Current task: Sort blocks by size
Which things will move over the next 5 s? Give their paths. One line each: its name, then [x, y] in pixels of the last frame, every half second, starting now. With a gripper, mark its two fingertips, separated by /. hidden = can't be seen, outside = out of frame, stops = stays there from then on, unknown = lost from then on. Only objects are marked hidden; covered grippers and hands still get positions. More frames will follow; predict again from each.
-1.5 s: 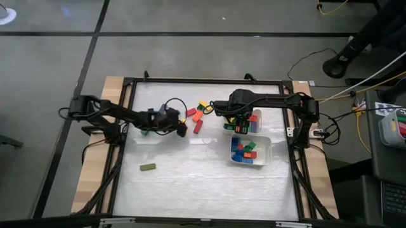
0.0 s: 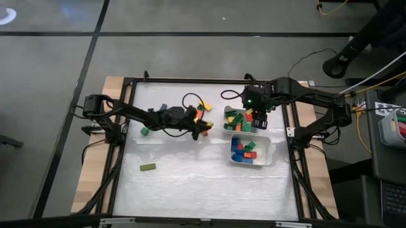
long yellow block: [207, 125] [216, 123] [225, 120] [231, 120] [233, 123] [234, 127] [234, 127] hidden hidden hidden hidden
robot's left gripper: [210, 125]/[211, 127] [235, 114]/[236, 118] [235, 111]/[237, 114] [234, 110]/[236, 115] [220, 115]/[223, 122] [192, 113]/[195, 120] [179, 115]/[182, 122] [179, 116]/[182, 123] [179, 116]/[182, 123] [179, 116]/[182, 123] [176, 118]/[179, 125]
robot's right gripper: [255, 115]/[256, 106] [250, 115]/[251, 105] [247, 117]/[248, 108] [245, 117]/[246, 108] [230, 116]/[232, 108] [214, 117]/[218, 111] [203, 126]/[208, 119] [198, 130]/[204, 124] [202, 131]/[207, 125] [204, 133]/[206, 130] [221, 129]/[223, 125]

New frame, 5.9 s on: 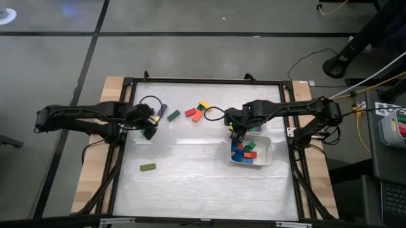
small green cube: [145, 131] hidden hidden hidden hidden [189, 130] [190, 130] [193, 130] [195, 130] stops
robot's left gripper: [152, 123]/[157, 129] [142, 128]/[147, 132] [140, 129]/[146, 133] [143, 128]/[148, 133] [143, 130]/[147, 133] [172, 135]/[175, 137] [196, 128]/[196, 130] [198, 132]/[198, 134] [198, 132]/[198, 135] [199, 128]/[199, 130] [199, 127]/[199, 130]
robot's right gripper: [237, 128]/[240, 122] [236, 128]/[239, 122] [236, 128]/[239, 122] [236, 128]/[239, 122] [240, 129]/[242, 123] [242, 129]/[244, 123] [211, 131]/[212, 124] [200, 135]/[200, 127] [197, 137]/[197, 130] [197, 134]/[197, 126] [196, 134]/[197, 124]

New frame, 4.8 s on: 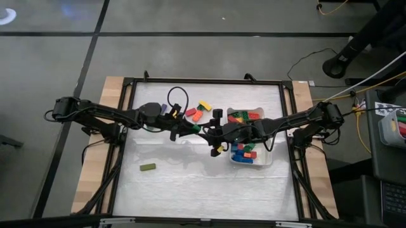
robot's left gripper: [199, 128]/[199, 130] [200, 127]/[199, 129] [199, 128]/[199, 130] [198, 131]/[198, 136] [195, 129]/[195, 135] [188, 125]/[189, 130] [160, 118]/[164, 124] [148, 120]/[154, 124] [146, 124]/[152, 128] [153, 122]/[159, 126] [162, 115]/[167, 120]
robot's right gripper: [197, 134]/[197, 126] [196, 136]/[196, 123] [196, 132]/[196, 126] [202, 137]/[202, 131] [240, 153]/[239, 147] [243, 155]/[243, 146] [241, 155]/[241, 145] stops

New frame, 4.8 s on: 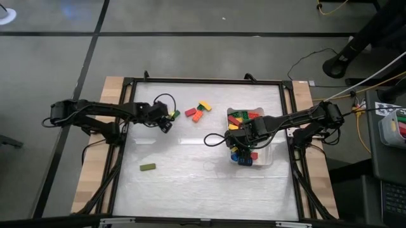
small green cube: hidden hidden hidden hidden hidden [195, 143] [196, 144] [197, 145] [199, 142] [200, 141] [205, 144]
robot's left gripper: [162, 116]/[167, 121] [161, 118]/[166, 123] [165, 121]/[168, 124] [190, 137]/[191, 140] [198, 140]/[197, 143] [198, 144]/[196, 148] [198, 144]/[196, 148] [198, 144]/[196, 148] [200, 139]/[198, 143] [200, 136]/[199, 141] [202, 130]/[201, 138]
robot's right gripper: [238, 156]/[239, 145] [238, 156]/[239, 145] [232, 152]/[232, 142] [207, 151]/[204, 139] [201, 151]/[196, 139] [198, 149]/[194, 138] [195, 153]/[190, 143] [194, 150]/[192, 146] [199, 147]/[197, 142] [199, 147]/[197, 143] [203, 150]/[202, 146]

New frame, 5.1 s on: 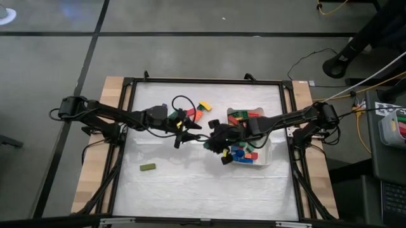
small green cube: [207, 145] hidden hidden hidden hidden hidden hidden [247, 150] stops
robot's left gripper: [202, 128]/[201, 137] [197, 116]/[198, 124] [176, 106]/[180, 113] [156, 109]/[160, 117] [152, 107]/[156, 115] [150, 108]/[154, 115] [151, 112]/[154, 117] [157, 120]/[158, 123] [177, 132]/[177, 135] [190, 147]/[188, 151] [193, 150]/[190, 154]
robot's right gripper: [207, 150]/[206, 146] [243, 152]/[242, 148] [244, 151]/[244, 147] [242, 149]/[243, 140] [242, 149]/[243, 140] [242, 149]/[243, 140] [242, 149]/[243, 140] [226, 151]/[226, 142] [201, 150]/[198, 140] [192, 150]/[189, 140] [191, 155]/[186, 146]

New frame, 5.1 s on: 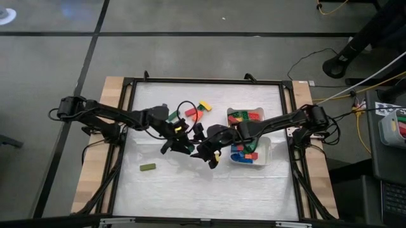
small green cube: [191, 148] [192, 149] hidden hidden hidden hidden [244, 159] stops
long dark green block: [173, 115] [173, 115] [173, 115] [173, 115] [173, 115] [173, 115] [173, 115] [173, 115] [178, 117] [202, 127] [217, 135]
robot's left gripper: [194, 150]/[191, 153] [196, 147]/[193, 152] [197, 141]/[195, 148] [195, 129]/[193, 136] [185, 114]/[187, 120] [174, 111]/[177, 117] [169, 113]/[172, 119] [169, 114]/[172, 120] [175, 117]/[176, 120] [202, 121]/[202, 123] [216, 140]/[216, 143]
robot's right gripper: [190, 156]/[186, 146] [190, 153]/[188, 149] [215, 150]/[214, 146] [245, 156]/[244, 150] [248, 153]/[248, 146] [254, 152]/[253, 145] [254, 148]/[253, 140] [250, 135]/[250, 127] [246, 125]/[247, 117] [239, 125]/[242, 118] [221, 138]/[220, 131]

